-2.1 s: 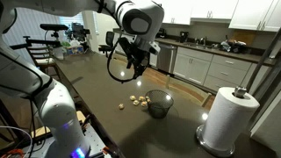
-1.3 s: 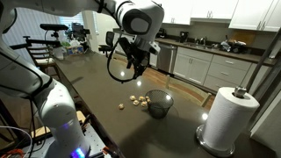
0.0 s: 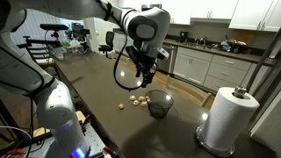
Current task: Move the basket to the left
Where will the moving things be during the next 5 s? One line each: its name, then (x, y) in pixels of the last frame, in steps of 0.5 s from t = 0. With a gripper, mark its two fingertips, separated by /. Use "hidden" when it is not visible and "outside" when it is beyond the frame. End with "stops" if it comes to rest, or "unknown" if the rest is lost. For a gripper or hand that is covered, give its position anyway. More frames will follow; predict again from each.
black wire mesh basket: (159, 104) (159, 104) (159, 104) (159, 104) (159, 104) (159, 104) (160, 104) (161, 103) (158, 99) (156, 95) (152, 90)
gripper: (143, 87)/(138, 78) (151, 92)/(145, 83) (157, 100)/(151, 90) (160, 103)/(154, 93) (167, 109)/(161, 99) (169, 114)/(163, 104) (167, 113)/(164, 108) (166, 111)/(165, 110) (164, 106)/(163, 106) (163, 100)/(162, 100) (159, 95)/(159, 94)

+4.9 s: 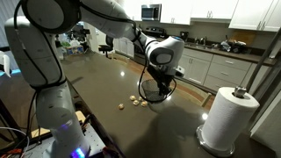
black wire mesh basket: (154, 91) (145, 86) (139, 84) (136, 84) (134, 82) (134, 82) (134, 82) (133, 82) (133, 82) (132, 85) (132, 85)
gripper: (161, 96)/(160, 96) (154, 89)/(153, 89) (150, 86)/(149, 86) (147, 85)/(146, 85) (144, 82)/(143, 82) (145, 81)/(144, 81) (147, 79)/(147, 79) (146, 80)/(145, 80) (144, 82)/(144, 82) (145, 82)/(142, 82) (148, 82)/(140, 81)

